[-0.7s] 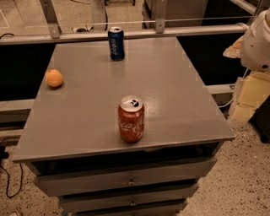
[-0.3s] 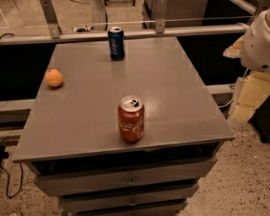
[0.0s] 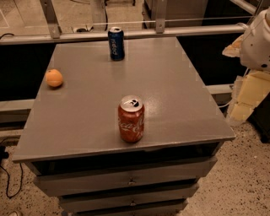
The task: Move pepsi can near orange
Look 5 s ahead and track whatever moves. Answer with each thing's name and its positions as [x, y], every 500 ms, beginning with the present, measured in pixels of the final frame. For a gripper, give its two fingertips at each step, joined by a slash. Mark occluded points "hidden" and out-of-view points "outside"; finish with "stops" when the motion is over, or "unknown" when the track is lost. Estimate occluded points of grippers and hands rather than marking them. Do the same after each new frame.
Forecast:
robot gripper with yellow fingers: [232, 123]/[224, 53] [209, 104]/[205, 42] [183, 86]/[185, 33] [165, 76]/[170, 27] [155, 73]/[165, 28] [141, 68]/[157, 29] [128, 60]/[147, 28] [117, 53]/[137, 28] [111, 49]/[128, 29] [106, 49]/[120, 31] [104, 48]/[113, 35]

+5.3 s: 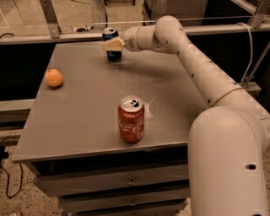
blue Pepsi can: [112, 45] [110, 40] [108, 38] [96, 44] [84, 50] [75, 55] [73, 58] [72, 61] stops
robot gripper with yellow fingers: [103, 46]/[109, 37] [101, 42]/[106, 32] [99, 39]/[104, 29] [86, 45]/[92, 34] [74, 50]/[80, 39] [65, 55]/[71, 43] [63, 58]/[69, 46] [61, 61]/[66, 49] [59, 67]/[69, 45] [68, 64]/[85, 38] [87, 51]/[111, 19]

